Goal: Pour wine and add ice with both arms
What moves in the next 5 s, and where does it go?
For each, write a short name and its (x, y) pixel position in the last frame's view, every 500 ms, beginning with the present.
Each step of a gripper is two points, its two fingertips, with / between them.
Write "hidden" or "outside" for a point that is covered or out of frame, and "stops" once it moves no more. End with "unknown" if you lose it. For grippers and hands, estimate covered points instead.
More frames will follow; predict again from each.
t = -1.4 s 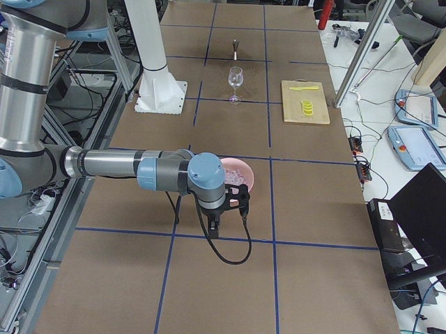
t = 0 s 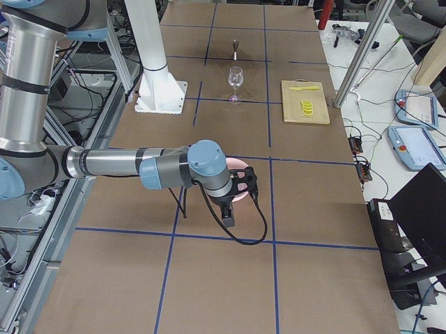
robot's left gripper: outside outside outside (262, 7)/(255, 12) (255, 22)/(250, 28) (246, 32)/(242, 38) (240, 38)/(236, 46) (237, 44)/(233, 51) (237, 51)/(234, 58) stops
robot's right gripper: (230, 194)/(235, 219) (234, 192)/(240, 216) stops

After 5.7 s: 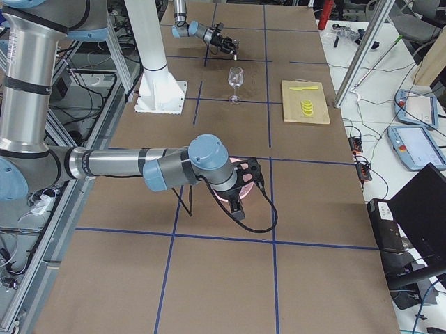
metal jigger: (236, 49) (236, 49) (236, 49) (236, 49) (236, 49) (236, 48) (236, 47) (236, 42) (236, 45) (237, 49) (245, 47)
robot's left gripper: (236, 51)/(234, 56) (235, 53)/(234, 57) (235, 53)/(234, 56) (235, 54)/(233, 57) (235, 54)/(234, 56) (235, 52)/(235, 54) (236, 49)/(235, 50) (234, 46)/(233, 48) (235, 52)/(233, 54) (238, 54)/(236, 56) (245, 50)/(244, 51)

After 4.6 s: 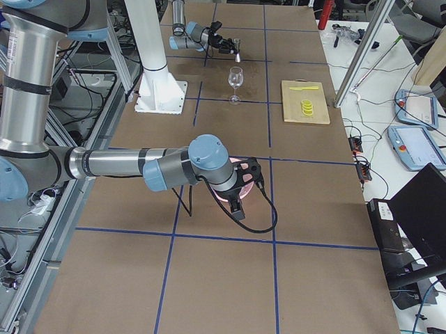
metal jigger: (237, 50) (246, 47) (252, 47) (255, 50) (252, 52) (248, 55) (244, 57) stops
robot's left gripper: (239, 53)/(237, 55) (246, 49)/(245, 51) (254, 50)/(253, 52) (255, 54)/(254, 56) (254, 54)/(252, 57) (247, 60)/(245, 63) (245, 60)/(244, 63) (245, 61)/(244, 64) (245, 59)/(244, 63) (246, 57)/(245, 60) (246, 55)/(245, 58)

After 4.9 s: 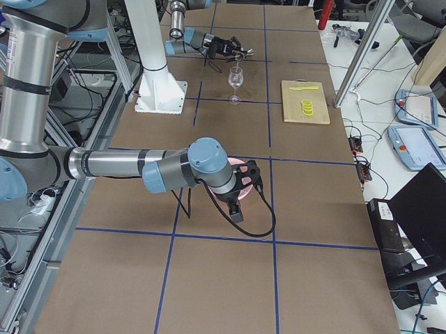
metal jigger: (244, 54) (242, 54) (240, 54) (240, 53) (240, 48) (239, 43) (238, 39) (237, 36) (236, 34) stops
robot's left gripper: (246, 55)/(245, 59) (244, 54)/(243, 58) (242, 55)/(241, 58) (242, 54)/(241, 57) (241, 48)/(240, 52) (242, 43)/(240, 47) (241, 43)/(240, 47) (238, 39)/(237, 43) (236, 35)/(234, 38) stops

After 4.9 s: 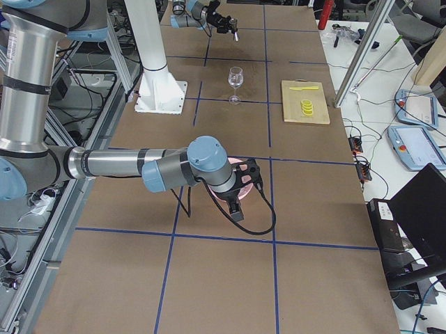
metal jigger: (235, 29) (239, 34) (243, 38) (247, 43) (247, 43) (247, 44) (245, 46) (243, 47) stops
robot's left gripper: (236, 34)/(234, 36) (241, 36)/(239, 37) (244, 43)/(244, 44) (246, 47)/(246, 48) (248, 46)/(247, 47) (246, 48)/(245, 49) (242, 51)/(241, 53) stops

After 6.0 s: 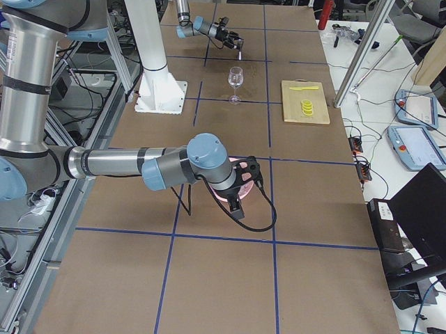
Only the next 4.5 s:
robot's left gripper: (241, 45)/(238, 51) (246, 36)/(242, 43) (264, 25)/(259, 34) (277, 15)/(273, 24) (272, 2)/(271, 8) outside/(258, 4) (241, 3)/(240, 8) (239, 0)/(237, 4) stops
robot's right gripper: (234, 190)/(242, 214) (235, 190)/(242, 214) (235, 190)/(242, 213) (235, 190)/(242, 214) (235, 189)/(241, 213) (235, 180)/(240, 202) (235, 166)/(239, 185) (230, 163)/(232, 180) (228, 168)/(229, 182) (230, 174)/(232, 186)

